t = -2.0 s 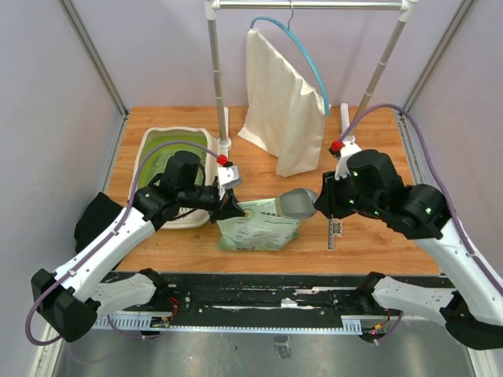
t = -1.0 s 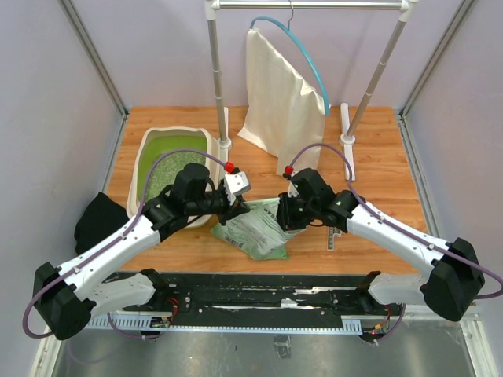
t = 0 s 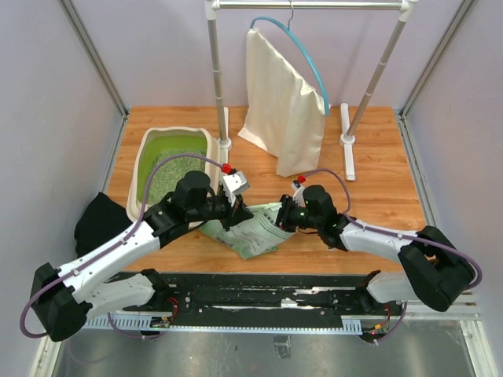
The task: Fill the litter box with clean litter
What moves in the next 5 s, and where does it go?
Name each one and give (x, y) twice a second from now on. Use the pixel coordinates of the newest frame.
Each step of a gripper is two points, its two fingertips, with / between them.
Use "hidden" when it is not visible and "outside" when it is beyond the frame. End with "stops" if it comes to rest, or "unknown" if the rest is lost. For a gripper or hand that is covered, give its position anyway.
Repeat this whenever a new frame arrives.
green litter bag: (249, 229) (249, 229) (255, 222) (256, 220) (259, 220) (258, 219) (253, 220) stops
metal scoop: (269, 221) (270, 221) (287, 211) (297, 208) (302, 207) (305, 200) (303, 208) (300, 210) (299, 211) (303, 209) (304, 202)
robot's left gripper: (254, 215)/(254, 215) (254, 213)/(254, 213) (249, 204)/(249, 204) (245, 203)/(245, 203) (246, 208)/(246, 208) (247, 204)/(247, 204) (244, 202)/(244, 202) (244, 202)/(244, 202) (245, 202)/(245, 202) (243, 200)/(243, 200) (237, 199)/(237, 199)
robot's right gripper: (257, 223)/(259, 225) (262, 219)/(263, 222) (292, 213)/(293, 215) (308, 209)/(309, 212) (315, 207)/(316, 210) (320, 203)/(321, 206) (318, 210)/(319, 213) (316, 214)/(315, 217) (316, 213)/(316, 216) (319, 211)/(318, 213) (322, 210)/(322, 213)

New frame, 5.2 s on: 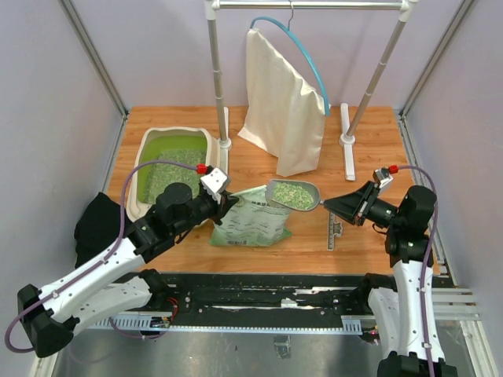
green litter bag: (250, 218) (253, 213) (255, 207) (254, 203) stops
metal scoop: (304, 198) (308, 191) (306, 187) (280, 193) (239, 189) (204, 170) (188, 160) (178, 151) (187, 146) (198, 145) (189, 161)
robot's left gripper: (239, 197)/(239, 197) (247, 190)/(247, 190) (218, 179)/(244, 185) (188, 198)/(213, 196) (176, 199)/(198, 194) (171, 200)/(194, 195) (167, 197)/(190, 192) (166, 197)/(189, 192) (167, 196)/(191, 191) stops
robot's right gripper: (325, 202)/(325, 204) (330, 192)/(330, 194) (328, 191)/(328, 194) (300, 194)/(301, 197) (254, 191)/(257, 193) (216, 169)/(220, 171) (193, 155)/(198, 156) (182, 156)/(187, 156) (190, 144)/(195, 144) (204, 149)/(209, 148) (196, 159)/(201, 157)

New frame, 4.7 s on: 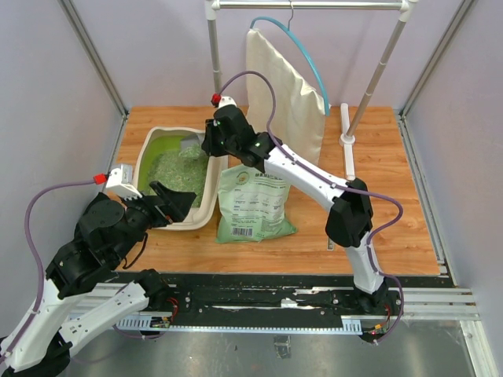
metal scoop: (199, 145) (180, 174) (189, 157) (208, 141) (270, 145) (326, 178) (351, 200) (351, 197) (349, 200) (349, 203) (350, 205)
robot's left gripper: (171, 196)/(194, 192) (171, 196)/(194, 192) (170, 196)/(194, 192) (170, 197)/(193, 192) (173, 196)/(196, 192) (189, 195)/(212, 191) (192, 196)/(214, 192) (194, 197)/(217, 194) (196, 198)/(219, 195) (198, 198)/(222, 195) (196, 181)/(224, 178)
robot's right gripper: (204, 147)/(209, 146) (186, 175)/(191, 173) (197, 165)/(202, 162) (201, 143)/(207, 140) (275, 152)/(282, 150) (354, 187)/(359, 189) (357, 206)/(360, 210) (356, 199)/(359, 203) (356, 205)/(362, 214) (359, 214)/(370, 228) (376, 199)/(396, 218)

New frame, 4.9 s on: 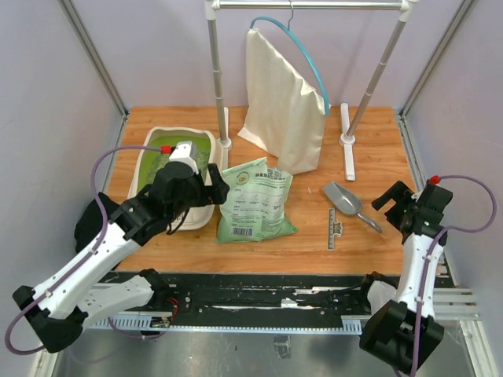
green litter bag: (254, 203) (254, 203) (254, 203) (254, 203) (254, 203) (254, 203) (254, 203) (254, 203) (258, 210) (266, 227) (270, 234)
robot's left gripper: (199, 187)/(227, 185) (186, 154)/(213, 148) (196, 158)/(220, 153) (187, 155)/(211, 148) (188, 148)/(212, 142) (195, 138)/(219, 137) (230, 161)/(247, 174) (242, 171)/(252, 182) (248, 179)/(248, 179) (253, 212)/(253, 212) (258, 219)/(258, 219)
robot's right gripper: (375, 203)/(395, 222) (370, 185)/(389, 203) (362, 180)/(378, 197) (355, 181)/(370, 197) (353, 179)/(368, 194) (343, 184)/(360, 193) (317, 204)/(334, 203) (313, 212)/(329, 210) (312, 215)/(328, 206) (310, 230)/(319, 205) (308, 229)/(312, 201)

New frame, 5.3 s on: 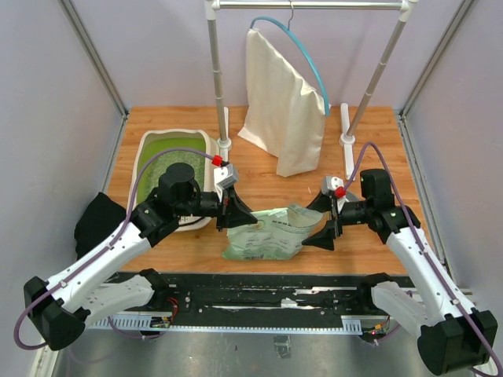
green litter bag: (269, 233) (268, 239) (265, 237) (263, 236) (261, 235) (261, 233) stops
robot's left gripper: (258, 220)/(258, 220) (255, 224)/(255, 224) (249, 220)/(249, 220) (247, 216)/(247, 216) (245, 217)/(245, 217) (230, 205)/(239, 232) (234, 208)/(234, 208) (233, 210)/(233, 210) (227, 211)/(227, 211) stops
robot's right gripper: (302, 242)/(301, 214) (302, 236)/(303, 219) (307, 227)/(307, 227) (290, 237)/(292, 211) (274, 228)/(274, 221) (282, 221)/(282, 221) (285, 221)/(285, 217) (288, 238)/(291, 224) (301, 225)/(304, 218) (263, 228)/(269, 206) (289, 215)/(289, 214)

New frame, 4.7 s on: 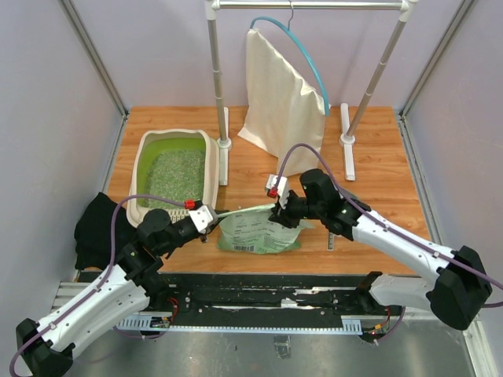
green litter bag: (262, 229) (260, 230) (258, 231) (257, 233) (256, 236) stops
robot's left gripper: (230, 213)/(230, 213) (228, 213)/(228, 213) (228, 216)/(228, 216) (227, 224)/(227, 224) (225, 232)/(225, 232) (222, 236)/(222, 236) (219, 232)/(219, 232) (221, 233)/(221, 233) (223, 224)/(223, 224) (224, 220)/(224, 220) (224, 220)/(224, 220)
robot's right gripper: (269, 218)/(271, 213) (296, 215)/(296, 214) (300, 218)/(302, 214) (280, 200)/(295, 181) (264, 223)/(274, 204) (267, 232)/(274, 210) (265, 229)/(269, 204) (257, 208)/(264, 186) (265, 216)/(271, 196) (291, 222)/(296, 194) (283, 221)/(288, 194)

